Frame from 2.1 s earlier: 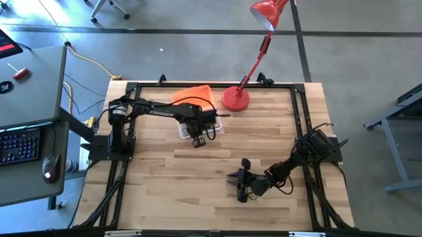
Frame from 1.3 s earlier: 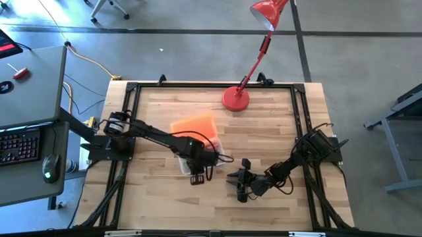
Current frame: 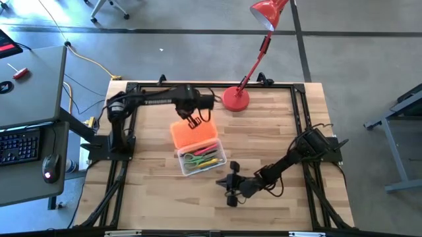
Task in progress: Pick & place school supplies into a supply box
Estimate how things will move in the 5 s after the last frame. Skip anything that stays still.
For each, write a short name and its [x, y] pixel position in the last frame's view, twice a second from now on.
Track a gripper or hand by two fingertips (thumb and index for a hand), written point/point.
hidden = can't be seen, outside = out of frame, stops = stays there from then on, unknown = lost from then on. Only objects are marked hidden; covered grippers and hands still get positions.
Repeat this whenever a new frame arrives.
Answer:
supply box with orange lid: [198, 144] [198, 144] [201, 147] [204, 150] [206, 153] stops
robot's left gripper: [183, 113]/[183, 113] [180, 119]/[180, 119] [188, 123]/[188, 123] [194, 125]/[194, 125] [195, 138]/[195, 138] [202, 163]/[202, 163] [196, 159]/[196, 160] [200, 165]/[200, 165] [190, 153]/[191, 154] [147, 137]/[147, 139] [148, 148]/[148, 150]
robot's right gripper: [216, 184]/[216, 184] [217, 178]/[217, 178] [217, 173]/[217, 173] [217, 172]/[217, 172] [218, 171]/[218, 171] [218, 174]/[218, 174] [216, 168]/[216, 168] [218, 160]/[218, 160] [228, 156]/[228, 156] [274, 154]/[274, 154] [288, 153]/[288, 153]

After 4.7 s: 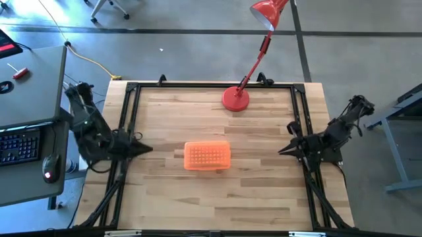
robot's left gripper: [153, 147]/[153, 148] [148, 137]/[148, 139] [159, 143]/[159, 144] [166, 138]/[166, 139] [167, 144]/[166, 145] stops
robot's right gripper: [278, 154]/[278, 154] [287, 154]/[287, 154] [282, 153]/[282, 153] [278, 152]/[278, 152] [273, 155]/[273, 155] [266, 147]/[266, 147] [264, 141]/[264, 141] stops

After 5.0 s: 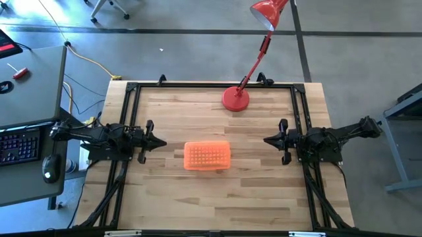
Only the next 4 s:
gloved human hand: outside outside outside outside outside [3, 210]/[15, 196] [30, 173]/[39, 160] [39, 168]/[47, 157] [39, 169]/[47, 159]

